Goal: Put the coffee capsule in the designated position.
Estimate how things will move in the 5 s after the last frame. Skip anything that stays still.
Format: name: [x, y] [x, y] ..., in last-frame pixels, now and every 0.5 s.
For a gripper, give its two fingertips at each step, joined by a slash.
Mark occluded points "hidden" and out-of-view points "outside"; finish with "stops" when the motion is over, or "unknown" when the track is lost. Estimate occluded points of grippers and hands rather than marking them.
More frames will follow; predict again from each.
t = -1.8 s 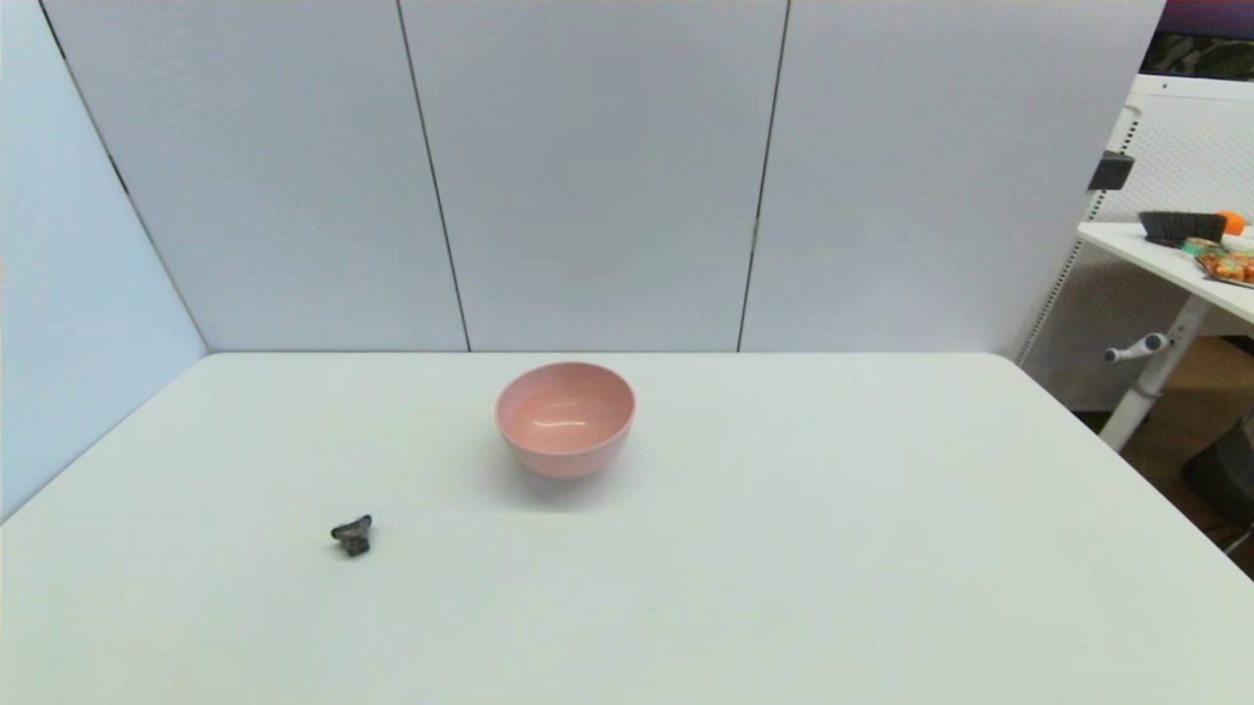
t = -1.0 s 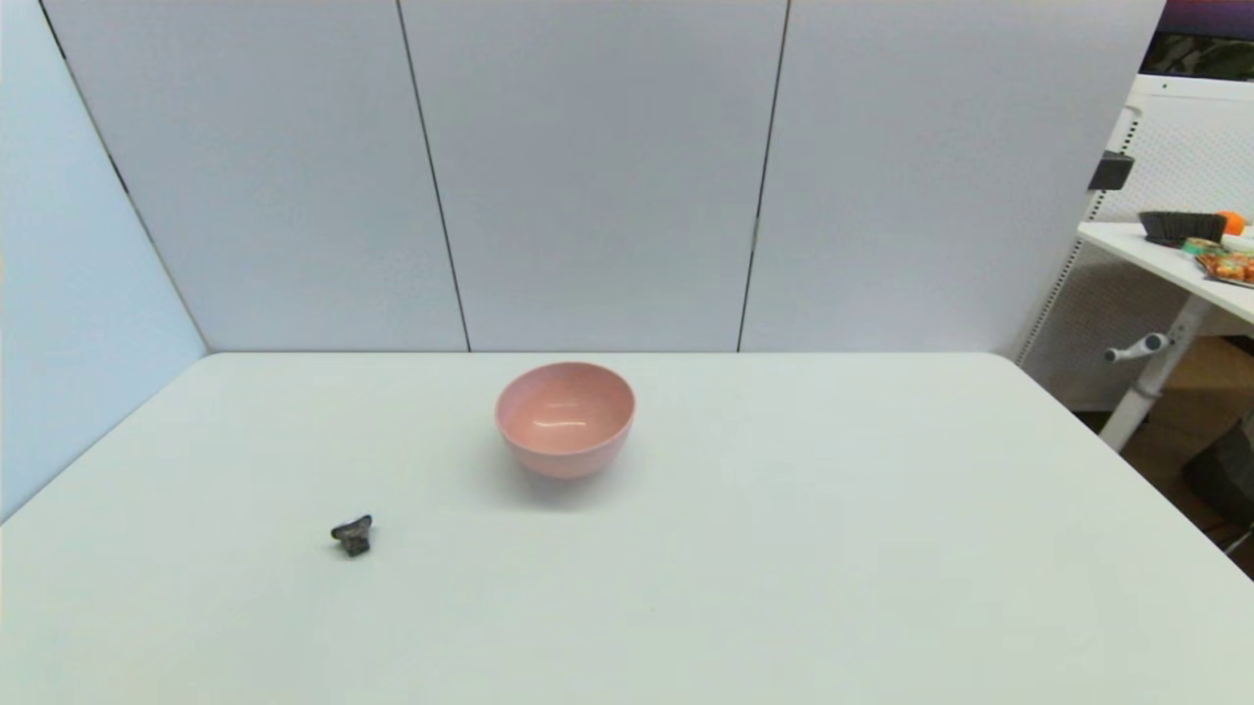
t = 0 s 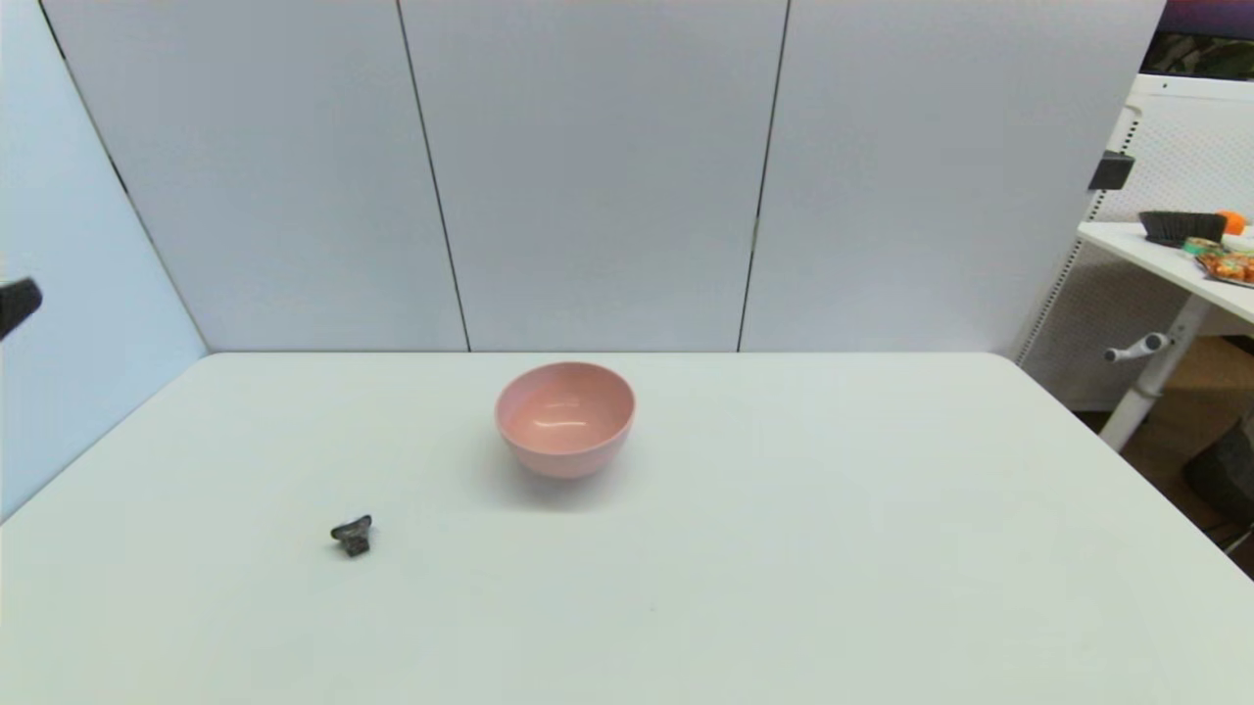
robot's left gripper: outside/[22, 344] [33, 218]/[182, 244] [179, 335]/[270, 400] [239, 449]/[273, 540] [284, 482]/[309, 567] [304, 491]/[325, 574] [305, 508]/[320, 594] [313, 510]/[327, 594] [331, 503]/[347, 584] [332, 502]/[348, 584] [340, 510]/[354, 593]

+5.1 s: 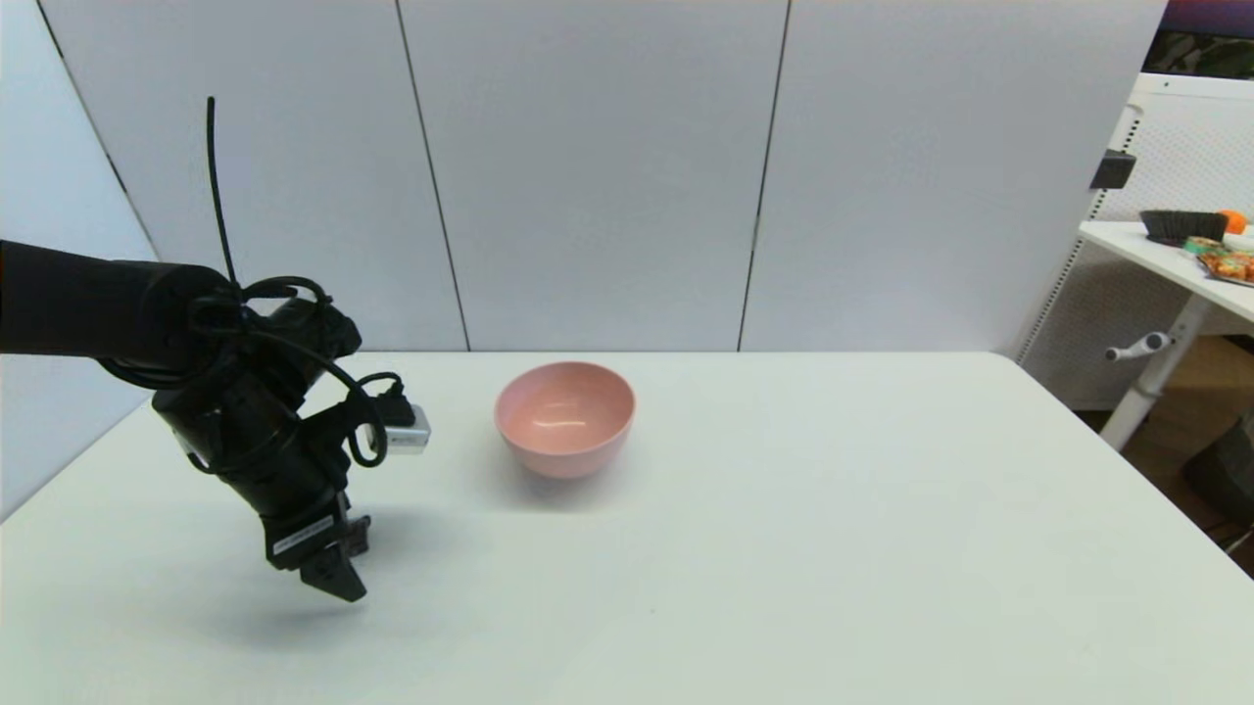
dark coffee capsule: [353, 535] [353, 535] [353, 535] [353, 535] [353, 535] [353, 535] [354, 537] [356, 540] [353, 507] [355, 373] [424, 273]
robot's left gripper: [341, 511]/[354, 594] [342, 515]/[355, 598] [346, 517]/[358, 599] [351, 519]/[363, 602] [349, 519]/[361, 602] [349, 520]/[361, 602] [350, 531]/[359, 588] [353, 549]/[356, 565] [348, 518]/[351, 535] [348, 389]/[354, 406] [423, 271]/[431, 286]

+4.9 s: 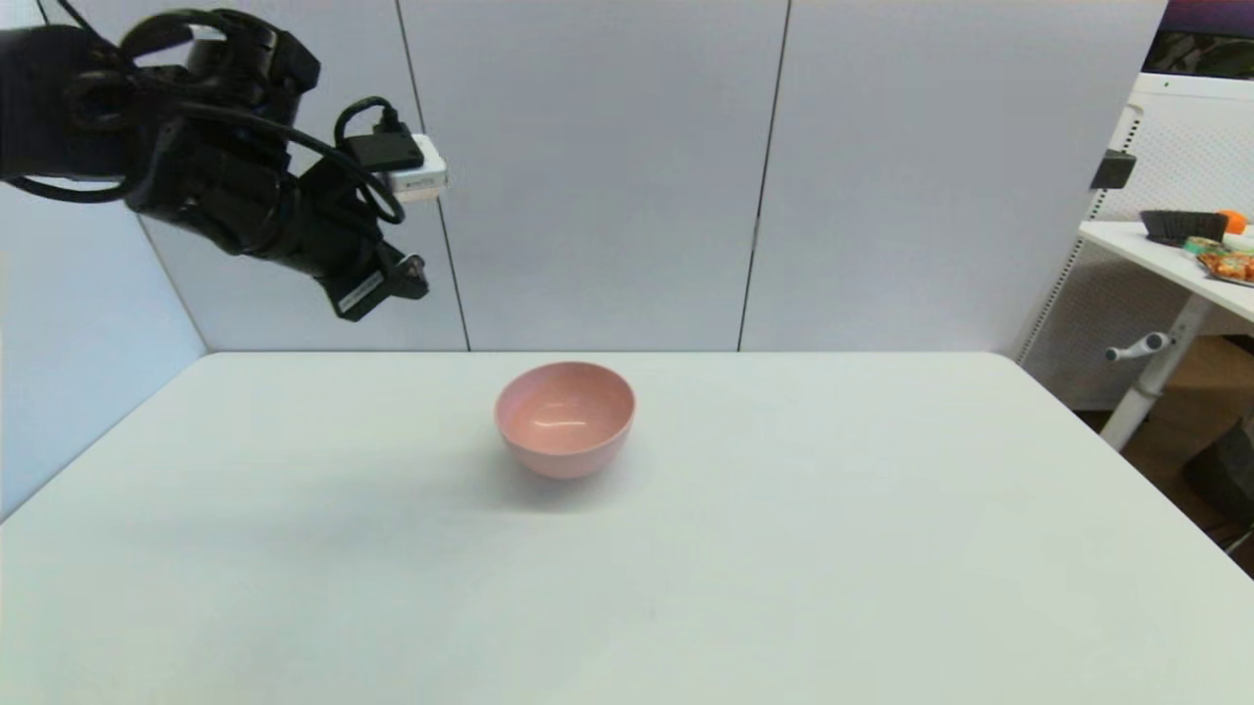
dark coffee capsule: [410, 270] [514, 289] [543, 326] hidden hidden hidden hidden hidden hidden hidden hidden
robot's left gripper: [405, 277]/[413, 293] [515, 287]/[523, 300] [548, 334]/[554, 346] [551, 339]/[559, 355] [544, 315]/[565, 359] [487, 224]/[525, 286] [230, 35]/[342, 115] outside/[99, 261] outside/[25, 653] outside outside

